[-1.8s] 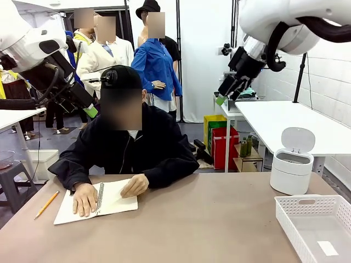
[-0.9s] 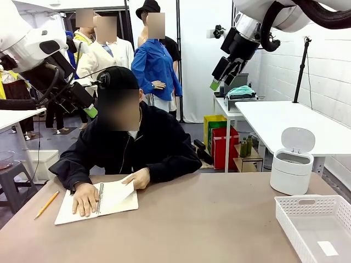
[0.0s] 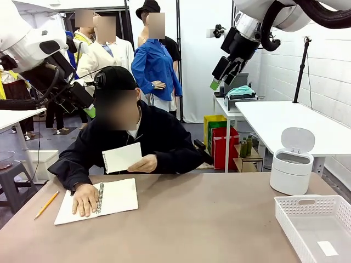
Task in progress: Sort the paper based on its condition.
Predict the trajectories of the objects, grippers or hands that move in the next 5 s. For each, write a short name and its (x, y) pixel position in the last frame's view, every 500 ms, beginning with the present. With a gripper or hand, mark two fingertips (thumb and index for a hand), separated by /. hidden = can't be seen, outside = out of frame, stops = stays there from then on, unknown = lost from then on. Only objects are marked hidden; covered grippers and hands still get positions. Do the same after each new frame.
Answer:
white sheet of paper: (122, 158) (120, 164) (116, 176) (114, 176) (109, 174) (107, 174) hidden hidden hidden hidden hidden
hand on the left: (97, 201)/(94, 211) (111, 164)/(114, 180) (106, 164)/(116, 184) (108, 167)/(116, 182) (108, 173)/(114, 177) (110, 173)/(116, 174) (115, 162)/(125, 175) (108, 161)/(118, 169) (110, 167)/(118, 171) (115, 156)/(123, 168) (108, 159)/(124, 175)
hand on the right: (128, 170)/(132, 165) (121, 167)/(121, 172) (119, 174)/(120, 180) (117, 173)/(116, 174) (114, 172)/(109, 165) (113, 169)/(107, 161) (115, 161)/(114, 168) (112, 161)/(109, 167) (112, 165)/(104, 160) (116, 156)/(110, 162) (152, 160)/(153, 168)
robot's right gripper: (226, 85)/(213, 89) (215, 82)/(202, 86) stops

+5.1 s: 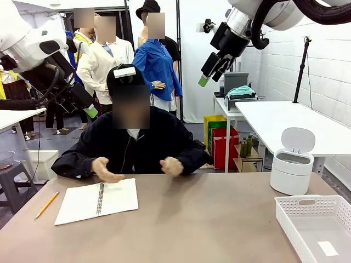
white sheet of paper: hidden (213, 194) (212, 199) (213, 204) stops
white sheet of paper: (118, 197) (118, 197) (118, 197) (118, 197) (118, 197) (118, 197) (114, 192) stops
yellow pencil: (47, 205) (47, 205) (47, 205) (47, 205) (47, 205) (47, 205) (85, 166) (108, 176) (111, 180) stops
hand on the left: (106, 160)/(123, 176) (103, 173)/(114, 182) (101, 173)/(112, 181) (93, 174)/(105, 177) (86, 167)/(94, 175) (53, 203)/(39, 212) (86, 160)/(92, 168) (113, 176)/(119, 184) (119, 183)/(123, 190) stops
hand on the right: (161, 162)/(163, 169) (208, 193)/(214, 195) (188, 190)/(202, 189) (130, 170)/(133, 178) (129, 170)/(132, 178) (121, 188)/(120, 193) (117, 183)/(115, 187) (122, 180)/(118, 187) (124, 179)/(120, 187) stops
robot's right gripper: (214, 82)/(201, 86) (214, 82)/(201, 86) (214, 82)/(201, 86) (215, 82)/(201, 86) (223, 92)/(209, 97) (232, 111)/(217, 116) (233, 147)/(219, 153) (230, 173)/(216, 184) (228, 176)/(214, 187) (225, 197)/(212, 208) (224, 202)/(212, 214)

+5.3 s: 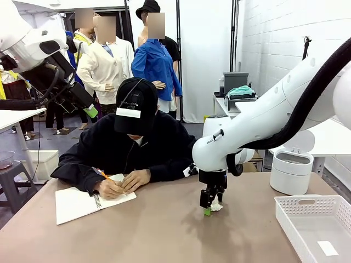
white sheet of paper: (213, 204) (214, 204) (217, 205) (223, 202) (230, 177) (258, 152) (271, 145) (280, 141) (289, 141) (295, 141) (294, 141)
white sheet of paper: (113, 191) (113, 191) (113, 191) (113, 191) (113, 191) (113, 191) (113, 191) (113, 191) (113, 191) (115, 193) (120, 198)
yellow pencil: (112, 181) (110, 182) (107, 183) (108, 184) (107, 184) (106, 184) (105, 184) (100, 184) (90, 182) (69, 190) (50, 207)
hand on the left: (121, 184)/(123, 191) (118, 184)/(121, 191) (115, 185)/(118, 192) (115, 185)/(119, 192) (114, 185)/(117, 192) (113, 185)/(115, 192) (112, 185)/(115, 192) (108, 186)/(110, 193) (96, 186)/(96, 194) (74, 192)/(69, 204) (54, 201)/(47, 216)
hand on the right: (124, 179)/(121, 187) (124, 180)/(120, 188) (123, 181)/(119, 190) (123, 181)/(118, 191) (123, 181)/(118, 191) (123, 181)/(118, 191) (123, 181)/(118, 191) (123, 181)/(118, 191) (123, 181)/(119, 191) (125, 181)/(122, 194) (128, 184)/(129, 201)
robot's right gripper: (220, 204)/(208, 216) (219, 202)/(207, 214) (217, 204)/(209, 212) (221, 209)/(218, 212) (227, 184)/(223, 186) (255, 152)/(252, 154) (272, 146)/(270, 147) (276, 144)/(274, 146) (291, 140)/(289, 141) (294, 143)/(291, 144) (296, 141)/(289, 144)

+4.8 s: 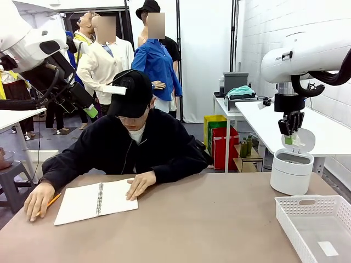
white sheet of paper: (118, 197) (120, 198) (120, 198) (120, 198) (120, 197) (118, 194) (115, 188) (112, 182) (119, 195) (123, 177) (127, 168)
hand on the left: (52, 201)/(42, 216) (77, 196)/(73, 210) (94, 200)/(91, 210) (96, 201)/(93, 213) (98, 196)/(95, 213) (99, 196)/(95, 213) (98, 199)/(95, 213) (98, 202)/(95, 213) (98, 202)/(95, 213) (98, 202)/(95, 213) (98, 191)/(90, 199)
hand on the right: (128, 181)/(127, 198) (124, 188)/(124, 200) (113, 198)/(114, 208) (109, 201)/(111, 208) (110, 195)/(112, 200) (113, 191)/(116, 193) (117, 188)/(121, 188) (121, 186)/(126, 182) (124, 182)/(131, 186) (128, 182)/(133, 178) (129, 176)/(135, 173)
robot's right gripper: (294, 142)/(290, 144) (298, 138)/(288, 144) (298, 136)/(286, 144) (299, 136)/(287, 143) (299, 136)/(287, 143) (283, 130)/(273, 137) (240, 111)/(233, 118) (225, 93)/(220, 97) (220, 87)/(216, 92) (222, 86)/(217, 92) (209, 78)/(203, 83)

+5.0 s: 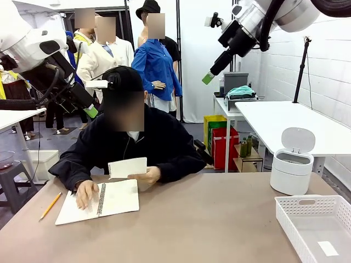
white sheet of paper: (127, 168) (130, 165) (119, 168) (108, 170) hidden hidden hidden hidden (213, 201) stops
hand on the left: (98, 191)/(90, 199) (104, 164)/(117, 187) (120, 156)/(122, 175) (106, 165)/(114, 170) (111, 162)/(123, 174) (113, 162)/(130, 171) (114, 163)/(131, 165) (114, 166)/(127, 165) (112, 169)/(124, 166) (117, 172)/(125, 169) (121, 175)/(127, 174)
hand on the right: (129, 176)/(135, 173) (129, 172)/(132, 177) (118, 167)/(116, 170) (117, 171)/(110, 160) (115, 164)/(110, 167) (139, 162)/(138, 169) (187, 182)/(191, 187) (170, 185)/(173, 191) (133, 175)/(134, 185) (126, 173)/(126, 183) (127, 173)/(125, 182)
robot's right gripper: (209, 78)/(203, 83) (206, 77)/(201, 83) (216, 80)/(210, 86) (219, 80)/(214, 86) (219, 81)/(213, 87) (219, 81)/(213, 87) (219, 81)/(213, 87) (219, 81)/(213, 87) (219, 81)/(213, 87) (229, 107)/(221, 113) (241, 145)/(230, 152)

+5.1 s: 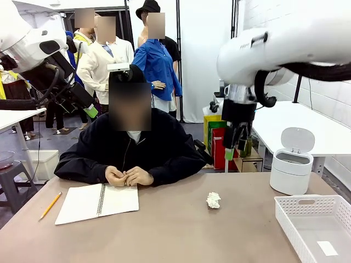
white sheet of paper: (213, 201) (213, 201) (213, 201) (213, 201) (213, 201) (213, 201) (213, 201) (214, 200) (215, 194) (222, 174) (241, 148)
yellow pencil: (50, 207) (50, 207) (54, 195) (103, 159) (109, 172) (114, 182) stops
hand on the left: (122, 175)/(127, 175) (74, 182)/(63, 188) (58, 193)/(45, 201) (106, 158)/(116, 167) (115, 172)/(122, 180) (122, 184)/(126, 191) (122, 184)/(125, 191) stops
hand on the right: (127, 173)/(124, 181) (126, 178)/(124, 188) (124, 187)/(122, 193) (121, 180)/(117, 185) (125, 179)/(122, 187) (128, 179)/(126, 189) stops
robot's right gripper: (241, 150)/(229, 158) (232, 162)/(220, 171) (234, 170)/(220, 180) (229, 190)/(214, 198) (223, 198)/(208, 207) (223, 202)/(208, 213) (223, 201)/(208, 212) (220, 203)/(209, 211) (218, 204)/(214, 207) (221, 182)/(220, 183) (241, 153)/(239, 153)

